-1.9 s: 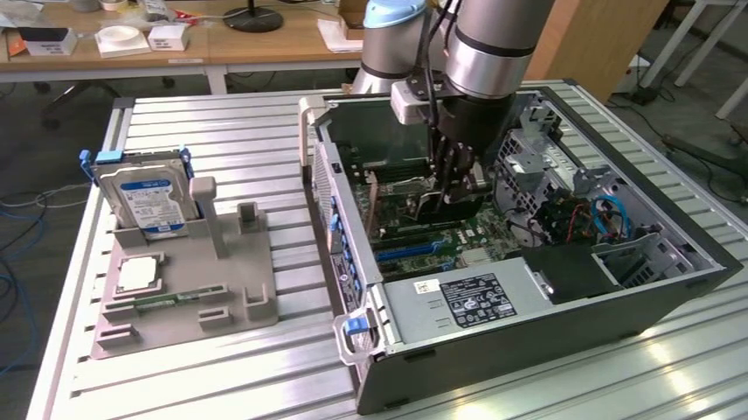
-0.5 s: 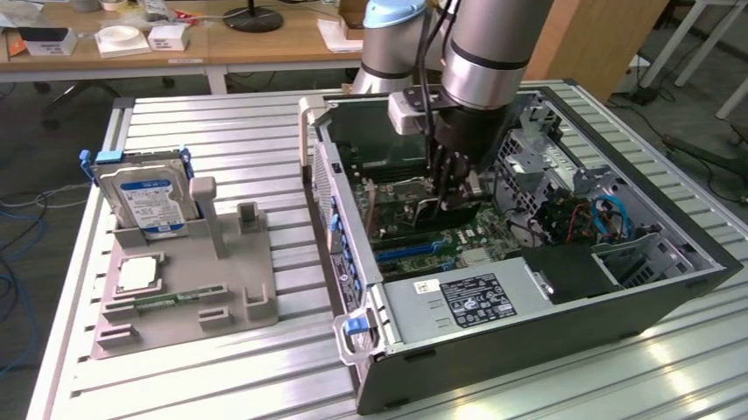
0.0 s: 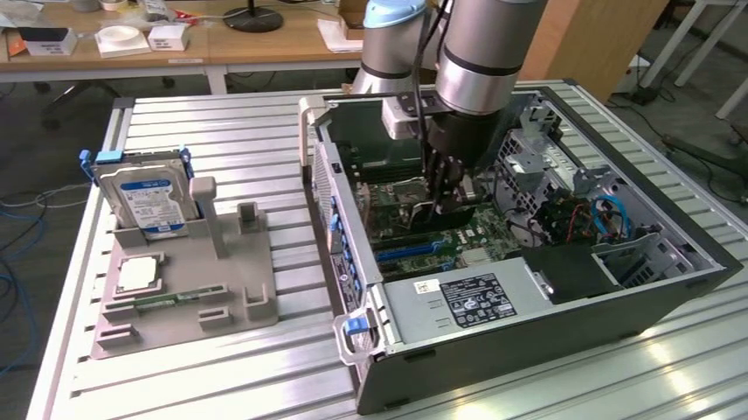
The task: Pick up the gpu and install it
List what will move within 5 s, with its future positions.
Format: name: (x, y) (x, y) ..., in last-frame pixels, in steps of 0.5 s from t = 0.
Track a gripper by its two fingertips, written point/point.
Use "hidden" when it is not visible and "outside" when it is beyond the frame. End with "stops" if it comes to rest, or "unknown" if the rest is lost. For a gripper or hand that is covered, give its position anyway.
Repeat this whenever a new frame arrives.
graphics card: (421, 216) (420, 219) (420, 222) (420, 225) (418, 227) (417, 229) (415, 231) (413, 234) stops
gripper: (430, 213)/(435, 222) (430, 215)/(434, 224) (430, 218)/(434, 227) (430, 221)/(434, 230) (430, 223)/(434, 233) (427, 225)/(431, 235) (425, 228)/(429, 237) (423, 230)/(427, 239) stops

